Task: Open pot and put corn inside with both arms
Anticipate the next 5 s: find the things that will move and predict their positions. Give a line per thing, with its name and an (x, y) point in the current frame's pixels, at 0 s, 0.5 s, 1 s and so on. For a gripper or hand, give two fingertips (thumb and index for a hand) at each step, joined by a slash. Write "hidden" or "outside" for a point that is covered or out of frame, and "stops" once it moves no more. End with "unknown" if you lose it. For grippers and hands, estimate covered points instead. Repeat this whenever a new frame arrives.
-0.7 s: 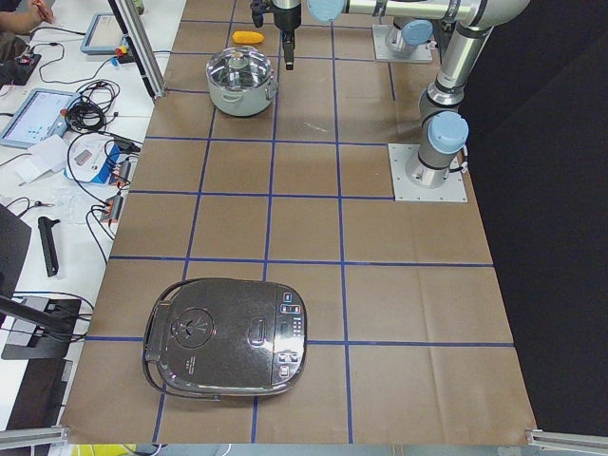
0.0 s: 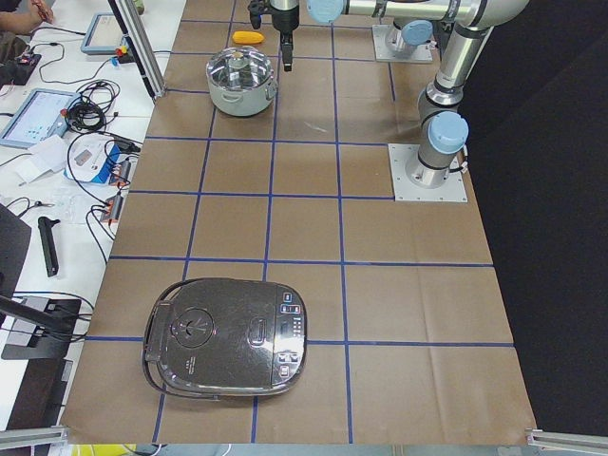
glass pot lid: (239, 67) (239, 67) (239, 67) (239, 67) (239, 67) (239, 67) (237, 61) (232, 83) (223, 131) (220, 157) (223, 161)
human hand: (47, 11)/(52, 22) (47, 11)/(52, 21) (47, 10)/(52, 21) (47, 10)/(55, 19) (46, 9)/(55, 18) (45, 9)/(53, 17) (45, 8)/(53, 13) (46, 7)/(52, 8) (47, 7)/(53, 4) stops
robot's left gripper: (289, 71)/(288, 52) (268, 56)/(269, 37) (240, 50)/(245, 33) (235, 67)/(239, 51) (235, 70)/(239, 54) (235, 69)/(238, 56) (235, 62)/(237, 53) (227, 67)/(229, 57) (217, 128)/(218, 117) (221, 158)/(221, 147) (227, 164)/(227, 144)
robot's right gripper: outside outside outside outside outside outside outside outside outside outside (239, 27)/(240, 16)

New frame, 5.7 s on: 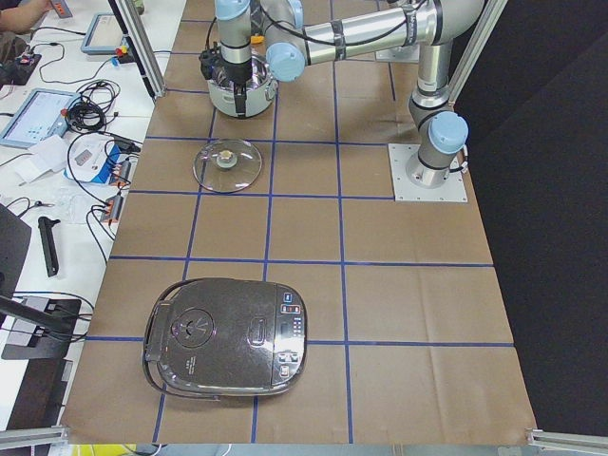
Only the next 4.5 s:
yellow corn cob: (248, 37) (246, 29) (243, 21) (237, 31) (234, 49) (231, 68) (233, 74) (235, 80) stops
robot's left gripper: (241, 120)/(240, 100) (268, 85)/(268, 65) (277, 87)/(276, 68) (280, 87)/(281, 68) stops
robot's right gripper: (239, 39)/(240, 29) (243, 41)/(244, 36) (238, 25)/(238, 20) (233, 37)/(233, 33) (227, 63)/(227, 58) (225, 77)/(226, 71) (229, 82)/(230, 73) (234, 53)/(236, 39) outside outside

